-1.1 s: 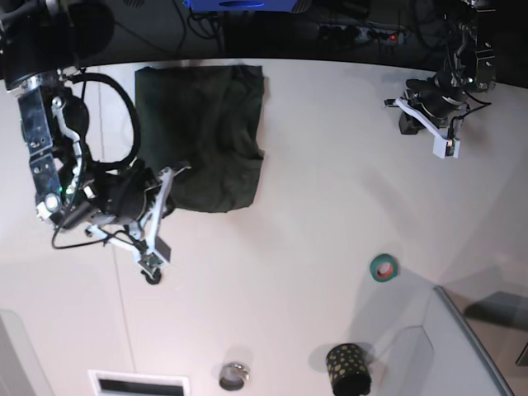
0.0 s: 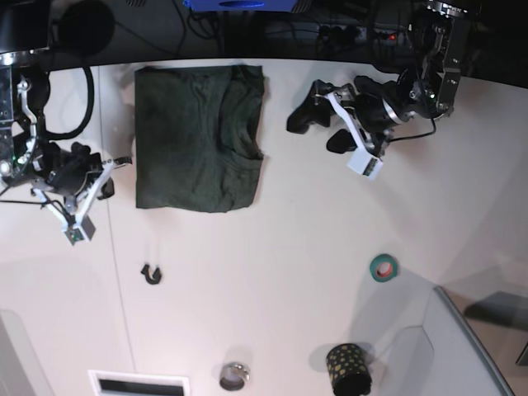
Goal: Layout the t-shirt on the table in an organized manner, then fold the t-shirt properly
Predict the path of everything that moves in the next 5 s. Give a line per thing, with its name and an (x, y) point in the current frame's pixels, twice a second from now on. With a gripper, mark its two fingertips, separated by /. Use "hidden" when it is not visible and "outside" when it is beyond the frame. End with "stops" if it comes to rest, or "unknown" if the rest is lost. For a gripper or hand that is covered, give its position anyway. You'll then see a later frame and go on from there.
dark green t-shirt: (199, 138) (199, 138) (193, 137) (188, 136) (215, 135) (239, 139) (242, 153) (226, 145) (232, 146) (229, 146) (227, 145)
robot's left gripper: (323, 142)/(289, 124) (269, 136)/(235, 120) (233, 135)/(203, 121) (226, 136)/(221, 134) (246, 144)/(242, 141) (270, 162)/(270, 157) (245, 186)/(246, 180) (220, 177)/(222, 171) (241, 176)/(241, 170) (242, 175)/(242, 170) (227, 174)/(228, 168)
robot's right gripper: (119, 196)/(119, 196) (119, 181)/(118, 181) (116, 179)/(116, 179) (116, 172)/(115, 172) (115, 171)/(115, 171) (116, 171)/(115, 171) (109, 170)/(109, 170) (93, 160)/(93, 160) stops

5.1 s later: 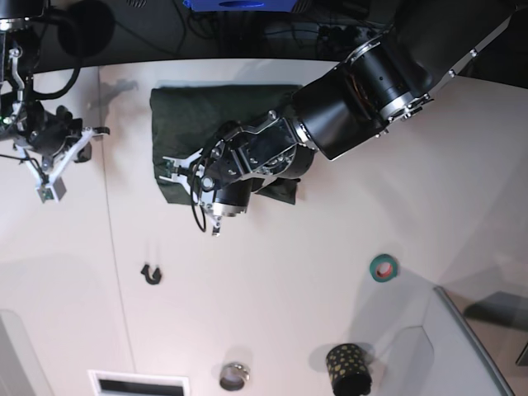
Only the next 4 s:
robot's left gripper: (227, 174)/(228, 168) (227, 176)/(229, 170) (217, 213)/(224, 184) (223, 251)/(232, 210) (294, 169)/(294, 168) (323, 61)/(323, 61) outside (319, 2)/(319, 2) outside
robot's right gripper: (94, 160)/(94, 161) (94, 161)/(94, 161) (94, 161)/(94, 161) (98, 164)/(97, 164) (155, 157)/(155, 157) (75, 70)/(74, 70) outside outside (146, 3)/(146, 3)

